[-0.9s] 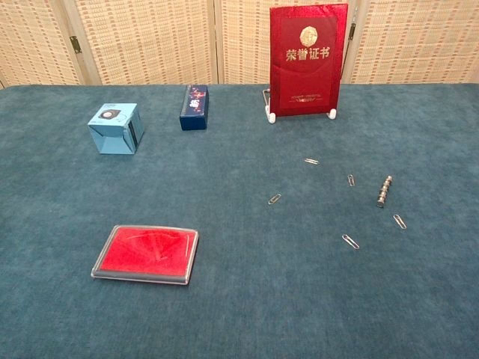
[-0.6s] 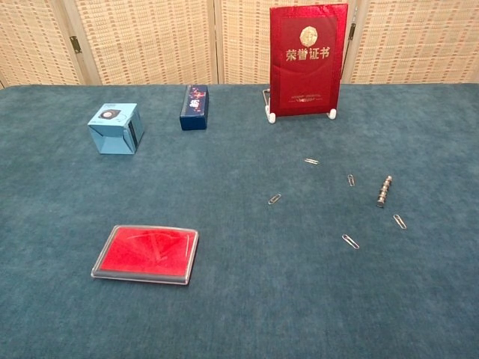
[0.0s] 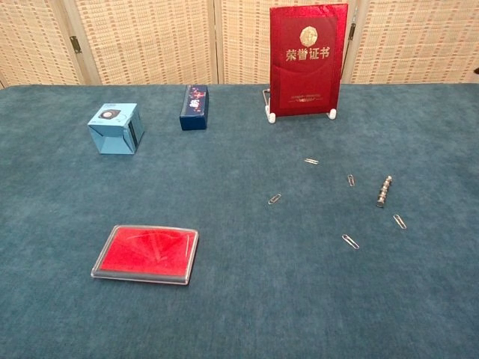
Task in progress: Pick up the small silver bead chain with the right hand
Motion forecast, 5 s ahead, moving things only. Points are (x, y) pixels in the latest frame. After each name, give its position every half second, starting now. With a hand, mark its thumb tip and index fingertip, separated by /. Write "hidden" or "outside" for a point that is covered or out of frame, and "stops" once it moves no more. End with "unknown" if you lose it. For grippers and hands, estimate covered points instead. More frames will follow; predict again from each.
silver bead chain: (385, 191) (385, 191) (385, 191) (385, 191) (384, 191) (386, 192) (383, 188) (381, 177) (381, 167) (387, 155) (375, 160)
right robot hand: outside (430, 169)/(413, 159) (401, 179)/(386, 171) (394, 185)/(382, 178) (391, 185)/(383, 180) (391, 185)/(384, 181) (388, 181)/(382, 177) (387, 167)/(382, 162) (389, 157)/(383, 151) (394, 145)/(389, 139) (381, 151)/(376, 145)

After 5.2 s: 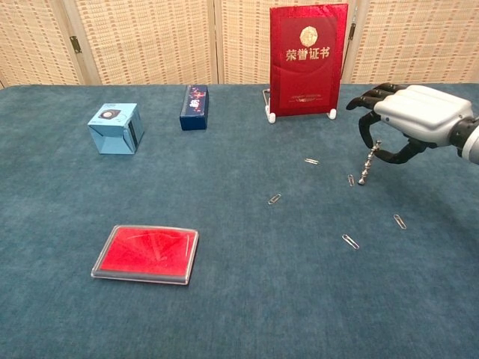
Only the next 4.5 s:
silver bead chain: (370, 162) (366, 162) (356, 158) (382, 161) (410, 194) (409, 183) hidden hidden hidden (472, 194)
silver paper clip: (351, 180) (351, 180) (349, 176) (372, 182) (400, 215) (397, 201) hidden hidden hidden hidden
silver paper clip: (400, 221) (400, 221) (400, 221) (400, 221) (400, 221) (398, 206) hidden hidden hidden hidden
right robot hand: (376, 153)/(371, 147) (370, 152)/(365, 147) (361, 148)/(356, 142) (388, 151)/(382, 145) (417, 184)/(410, 178) (417, 171)/(411, 164) outside outside outside outside

